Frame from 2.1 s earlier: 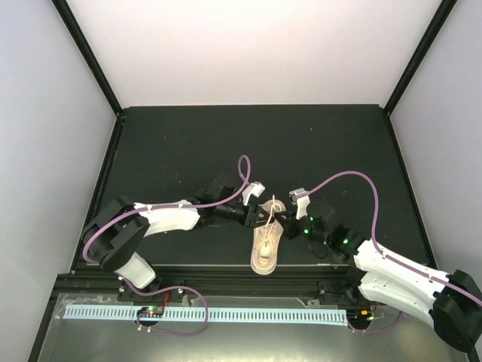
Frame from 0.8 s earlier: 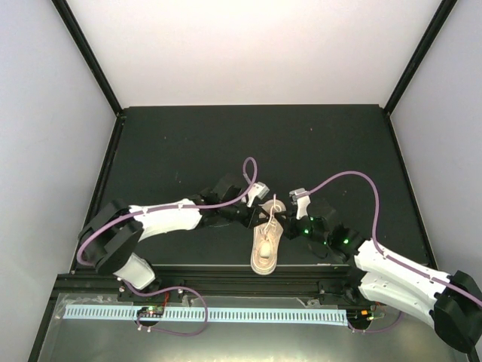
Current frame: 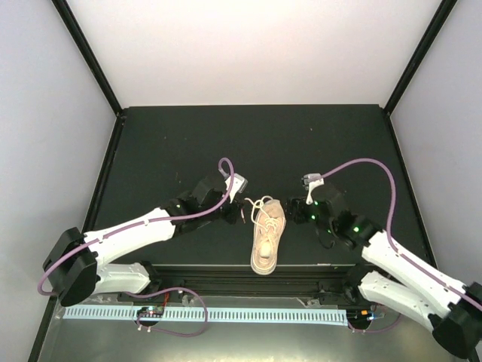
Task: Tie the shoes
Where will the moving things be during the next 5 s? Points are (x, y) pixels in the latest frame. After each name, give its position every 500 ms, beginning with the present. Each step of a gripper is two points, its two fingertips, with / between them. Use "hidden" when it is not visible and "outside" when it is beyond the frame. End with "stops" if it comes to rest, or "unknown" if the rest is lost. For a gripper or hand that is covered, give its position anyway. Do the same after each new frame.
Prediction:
cream shoelace: (262, 214) (262, 214) (262, 214) (261, 215) (261, 215) (259, 225) (258, 231) (259, 232) (260, 231) stops
left gripper: (244, 204)/(242, 206) (243, 204)/(242, 206) (244, 203)/(242, 205) (244, 201)/(243, 204) (245, 200)/(244, 202) (252, 198)/(250, 200) (261, 199)/(260, 202) (264, 201)/(263, 203) (265, 205)/(263, 208) (266, 214)/(264, 217) (264, 222)/(263, 225)
right gripper: (285, 202)/(284, 211) (272, 201)/(274, 208) (265, 204)/(267, 210) (264, 213)/(266, 218) (263, 222)/(264, 226) (255, 223)/(259, 231) (259, 209)/(267, 221) (261, 202)/(263, 206) (266, 201)/(267, 205) (271, 200)/(271, 203) (282, 200)/(282, 203)

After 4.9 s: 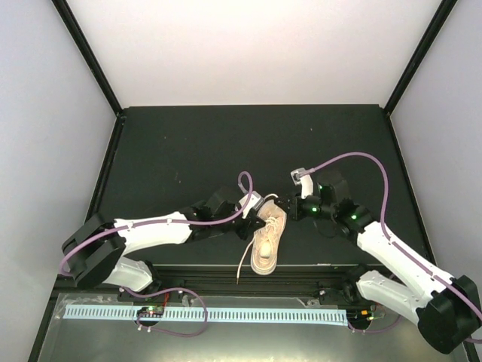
cream shoelace: (262, 231) (273, 229) (272, 229) (273, 229) (275, 228) (271, 224) (266, 227) (263, 230) stops
left gripper: (267, 222)/(265, 225) (249, 227)/(247, 229) (247, 229)/(246, 232) (249, 229)/(248, 232) (267, 222)/(266, 224) (272, 220)/(271, 222) stops
right gripper: (275, 199)/(274, 202) (330, 207)/(329, 211) (332, 219)/(331, 222) (335, 216)/(334, 220) (335, 215)/(333, 219) (303, 188)/(302, 192) (270, 173)/(270, 187) (274, 217)/(273, 222) (264, 229)/(265, 233) (261, 228)/(262, 231) (263, 223)/(265, 227)

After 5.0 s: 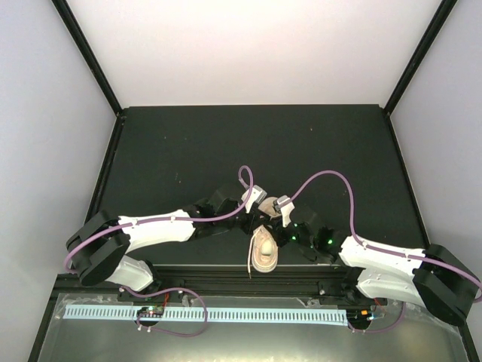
cream shoelace: (262, 230) (261, 230) (261, 230) (261, 230) (260, 230) (258, 229) (259, 238) (262, 243) stops
left gripper: (270, 217)/(269, 220) (258, 217)/(257, 220) (251, 217)/(249, 219) (251, 217)/(250, 219) (247, 216)/(246, 218) (240, 213)/(238, 215) (253, 248)/(248, 252) (273, 242)/(270, 246) (266, 217)/(264, 221) (271, 215)/(269, 218) (270, 214)/(268, 217)

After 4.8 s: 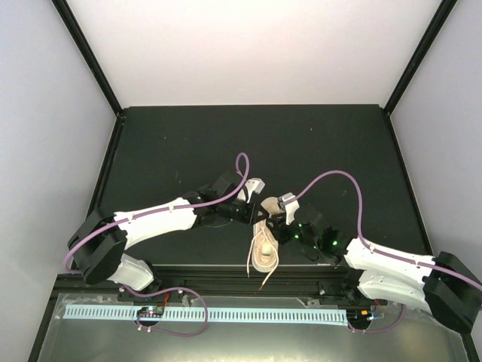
cream shoelace: (263, 243) (264, 241) (264, 241) (267, 239) (267, 238) (266, 238) (266, 238) (267, 238) (267, 238) (268, 234) (266, 232)
left gripper: (270, 214)/(268, 217) (270, 214)/(268, 217) (270, 214)/(268, 217) (269, 214)/(268, 217) (268, 214)/(267, 217) (268, 214)/(266, 217) (267, 214)/(265, 217) (267, 214)/(265, 217) (267, 214)/(265, 217) (265, 223)/(264, 226) (261, 239)/(259, 242)
right gripper: (267, 219)/(267, 224) (270, 241)/(270, 246) (272, 246)/(272, 249) (278, 241)/(279, 245) (277, 240)/(278, 244) (272, 240)/(273, 244) (275, 242)/(276, 246) (276, 243)/(277, 246) (278, 241)/(279, 244) (282, 231)/(282, 235) (278, 226)/(278, 229)

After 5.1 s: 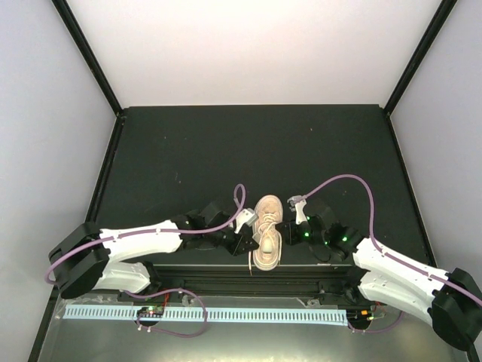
left gripper: (259, 244)/(258, 247) (255, 236)/(253, 239) (259, 228)/(257, 231) (263, 225)/(261, 228) (263, 225)/(262, 228) (263, 224)/(262, 227) (265, 221)/(264, 224) (266, 221)/(264, 224) (265, 220)/(264, 224) (264, 219)/(262, 223) (257, 216)/(254, 223)
right gripper: (276, 225)/(276, 228) (276, 227)/(276, 230) (276, 228)/(276, 231) (276, 228)/(276, 231) (276, 228)/(276, 231) (275, 227)/(275, 231) (270, 226)/(270, 229) (267, 226)/(267, 229) stops

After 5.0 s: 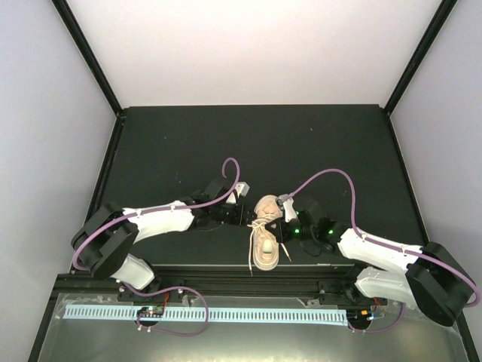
left gripper: (257, 216)/(254, 223) (254, 211)/(252, 219) (248, 216)/(246, 222) (257, 217)/(254, 225) (261, 216)/(258, 224) (263, 215)/(259, 223) (266, 216)/(262, 223) stops

